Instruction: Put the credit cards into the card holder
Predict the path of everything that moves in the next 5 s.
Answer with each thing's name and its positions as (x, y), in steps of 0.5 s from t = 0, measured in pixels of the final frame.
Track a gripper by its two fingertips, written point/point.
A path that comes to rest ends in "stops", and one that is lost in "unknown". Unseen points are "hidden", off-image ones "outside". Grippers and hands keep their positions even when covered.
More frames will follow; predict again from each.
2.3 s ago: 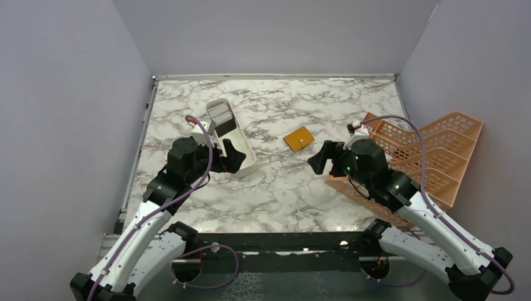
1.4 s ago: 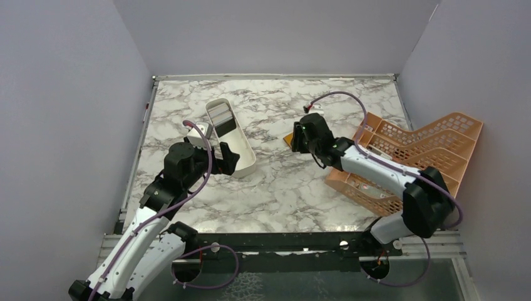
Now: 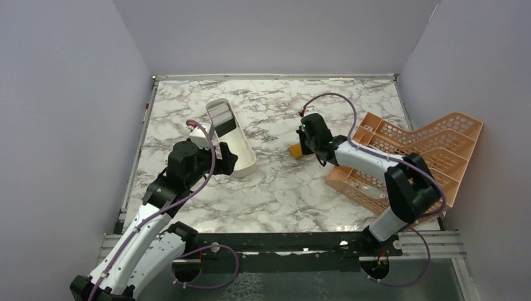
orange card holder: (300, 149) (293, 178) (286, 195) (295, 197) (303, 199) (301, 198) (296, 196) (294, 193) (292, 190) (289, 194) (288, 197)
robot's left gripper: (217, 152)/(236, 156) (245, 159)/(257, 162) (254, 168)/(261, 169) (263, 183)/(271, 184) (274, 189)/(285, 191) (282, 189)/(294, 192) (283, 194)/(291, 196) (286, 187)/(286, 187) (281, 188)/(281, 188) (275, 193)/(275, 193) (265, 199)/(270, 199)
robot's right gripper: (303, 145)/(303, 145) (293, 158)/(293, 158) (290, 178)/(290, 178) (303, 187)/(303, 187) (315, 192)/(316, 193) (302, 188)/(302, 188) (302, 187)/(302, 187) (305, 182)/(312, 183) (294, 186)/(299, 187) (303, 196)/(306, 196) (303, 194)/(305, 194)

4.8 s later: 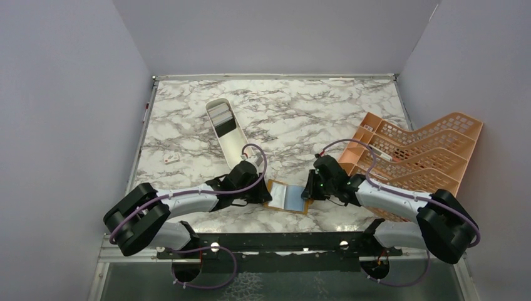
robot's left gripper: (269, 198)/(271, 198) (263, 196)/(271, 197) (265, 184)/(274, 184) (253, 156)/(263, 157) (231, 123)/(244, 127) (223, 115)/(236, 123) (218, 121)/(228, 129) (218, 120)/(227, 129) (220, 118)/(225, 124) (224, 120)/(225, 122) (231, 122)/(231, 122)
robot's right gripper: (303, 195)/(306, 195) (303, 194)/(306, 194) (297, 188)/(299, 188) (278, 196)/(281, 195) stops

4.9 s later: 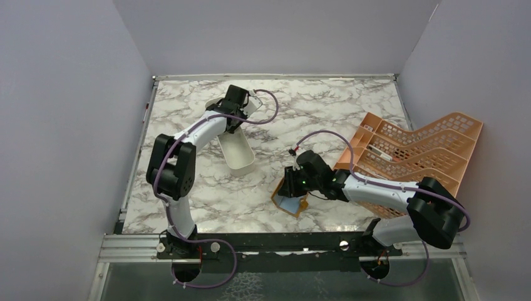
black credit card: hidden hidden hidden hidden hidden hidden hidden hidden hidden (228, 123) (245, 114)
robot's left gripper: (229, 124)/(229, 124) (232, 118)/(232, 118) (224, 119)/(231, 126) (219, 115)/(227, 123) (219, 117)/(225, 124) (221, 118)/(223, 121) (221, 118)/(224, 121) (223, 119)/(224, 120) (225, 121)/(225, 121) (228, 117)/(228, 117) (245, 113)/(245, 113)

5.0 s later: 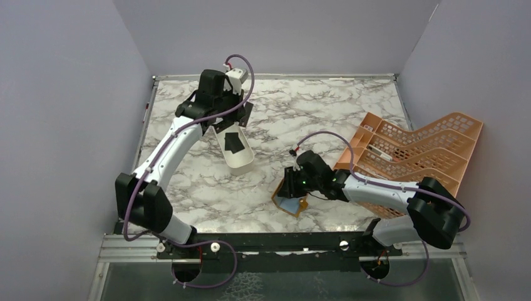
black credit card: (246, 114) (270, 150) (281, 176) (278, 182) (271, 182) (270, 192) (272, 195) (270, 200) (275, 191) stops
robot's left gripper: (246, 113)/(246, 113) (274, 154)/(274, 154) (280, 177)/(280, 177) (274, 179)/(274, 179) (269, 182)/(269, 182) (269, 192)/(269, 192) (271, 195)/(271, 195) (268, 201)/(268, 201) (275, 190)/(275, 190) (275, 192)/(275, 192) (273, 194)/(273, 194)
robot's right gripper: (278, 194)/(283, 193) (279, 191)/(285, 190) (287, 193)/(294, 192) (279, 188)/(284, 187) (278, 186)/(282, 186) (284, 187)/(288, 187) (298, 194)/(303, 194) (299, 193)/(305, 192) (292, 183)/(300, 181) (282, 180)/(287, 178) (275, 183)/(278, 181)

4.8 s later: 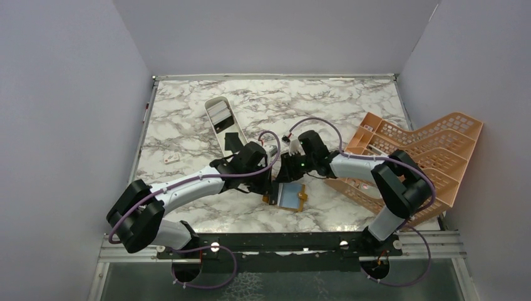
robot's right gripper: (276, 181)/(279, 180) (282, 176)/(287, 174) (298, 184)/(306, 186) (301, 192)/(305, 193) stops

